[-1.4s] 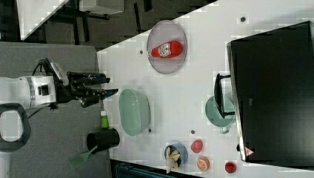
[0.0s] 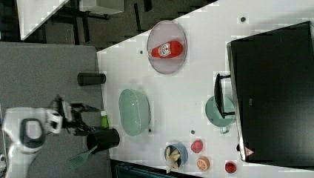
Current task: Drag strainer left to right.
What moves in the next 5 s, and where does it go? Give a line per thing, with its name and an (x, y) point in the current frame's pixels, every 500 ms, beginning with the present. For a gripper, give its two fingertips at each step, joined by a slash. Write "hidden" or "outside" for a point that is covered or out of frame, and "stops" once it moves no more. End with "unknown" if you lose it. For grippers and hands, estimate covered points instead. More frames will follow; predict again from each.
green oval strainer: (134, 112) (134, 112) (134, 112) (135, 112) (137, 111) (146, 111) (158, 109) (170, 106) (180, 104) (183, 105) (186, 106)
black robot gripper: (100, 110)/(101, 129) (116, 109)/(119, 126) (129, 107)/(132, 125) (138, 104)/(141, 125) (139, 99)/(142, 120) (150, 99)/(152, 120) (164, 97)/(166, 119) (178, 93)/(179, 116) (188, 92)/(190, 115) (192, 94)/(194, 115) (191, 95)/(193, 116)

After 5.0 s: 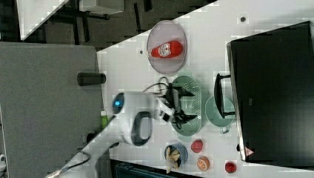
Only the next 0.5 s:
black robot gripper: (195, 95)/(197, 116) (142, 94)/(149, 115)

